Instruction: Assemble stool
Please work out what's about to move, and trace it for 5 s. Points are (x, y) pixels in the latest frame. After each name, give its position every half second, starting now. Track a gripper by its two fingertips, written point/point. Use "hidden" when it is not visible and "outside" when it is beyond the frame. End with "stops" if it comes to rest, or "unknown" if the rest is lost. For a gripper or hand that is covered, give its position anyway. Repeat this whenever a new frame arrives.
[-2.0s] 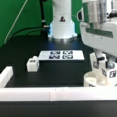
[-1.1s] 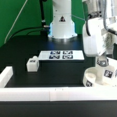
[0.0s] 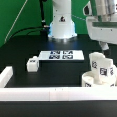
white tagged stool leg: (106, 71) (106, 71) (106, 71) (106, 71) (106, 71) (106, 71) (106, 71) (108, 72) (110, 72) (110, 73) (112, 74)
white tagged stool leg: (97, 65) (97, 65) (97, 65) (97, 65) (97, 65) (97, 65) (98, 65) (100, 65) (101, 65) stops
gripper: (108, 56)/outside (102, 58)/outside (100, 59)/outside (102, 62)/outside (101, 67)/(115, 62) (101, 69)/(112, 65) (102, 68)/(112, 67) (103, 69)/(115, 69) (105, 68)/(116, 70) (106, 67)/(114, 70) (109, 67)/(112, 71)

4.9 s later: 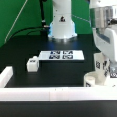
white tagged stool leg: (112, 73) (113, 74) (112, 73) (112, 73) (112, 73) (112, 73) (112, 73) (112, 73) (112, 73) (109, 74) (108, 75)
white tagged stool leg: (101, 65) (101, 65) (101, 65) (101, 65) (101, 65) (101, 65) (101, 65) (101, 65) (101, 65) (104, 65) (108, 64)
gripper: (108, 67)/(113, 71) (115, 68)/(111, 72) outside/(115, 72) outside (112, 56)/outside (107, 59)/outside (110, 59)/outside (108, 67)/outside (106, 70)/(113, 66) (105, 69)/(113, 67) (101, 70)/(113, 70)

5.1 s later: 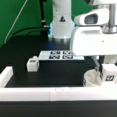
white tagged stool leg: (108, 76) (103, 75) (100, 74) (101, 74) stops
gripper: (101, 71)/(113, 70) (96, 70)/(108, 71) (92, 70)/(109, 72) (88, 58)/(113, 59) (82, 50)/(107, 50) (80, 50)/(106, 50) (41, 51)/(65, 51) (39, 53)/(63, 52) (17, 59)/(38, 58) (20, 61)/(41, 60) (20, 61)/(39, 60)

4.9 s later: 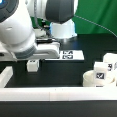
white tagged stool leg: (33, 64) (33, 64) (33, 64) (33, 64) (32, 64) (33, 63) (37, 50) (45, 49) (53, 47) (64, 48) (76, 50)
gripper: (20, 61)/(39, 60) (24, 64)/(42, 63) (23, 63)/(41, 63) (25, 64)/(40, 65) (28, 64)/(37, 65) (28, 64)/(37, 64) (32, 51)/(42, 51) (42, 46)/(52, 47) (48, 46)/(58, 47) (79, 44)/(90, 44) (82, 48)/(94, 48)

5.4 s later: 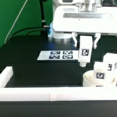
white tagged stool leg: (101, 74) (101, 74) (101, 74) (100, 73) (99, 73) (99, 73) (94, 72) stops
white tagged stool leg: (111, 66) (111, 66) (111, 66) (110, 66) (110, 65) (111, 66) (112, 69) stops
white tagged stool leg: (85, 51) (90, 50) (90, 54) (91, 58) (92, 62) (93, 62) (94, 60) stops
gripper: (80, 48)/(91, 48) (84, 46)/(96, 47) (84, 52)/(96, 52) (85, 56)/(97, 56) (87, 59)/(98, 59) (86, 59)/(100, 60) (82, 59)/(103, 60) (82, 59)/(103, 60) (82, 55)/(104, 56) (71, 51)/(92, 51) (74, 53)/(96, 53)

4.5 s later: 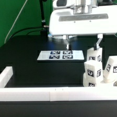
white tagged stool leg: (94, 60) (94, 60) (94, 60) (94, 60) (94, 60) (94, 60) (94, 60) (96, 61) (96, 62) (96, 62) (94, 62)
gripper: (71, 51)/(92, 51) (74, 53)/(96, 53) (77, 53)/(98, 54) (81, 54)/(101, 55) (83, 54)/(103, 56) (83, 55)/(100, 57) (88, 55)/(96, 57) (90, 57)/(94, 60) (90, 57)/(92, 60) (90, 57)/(92, 60) (88, 57)/(89, 60)

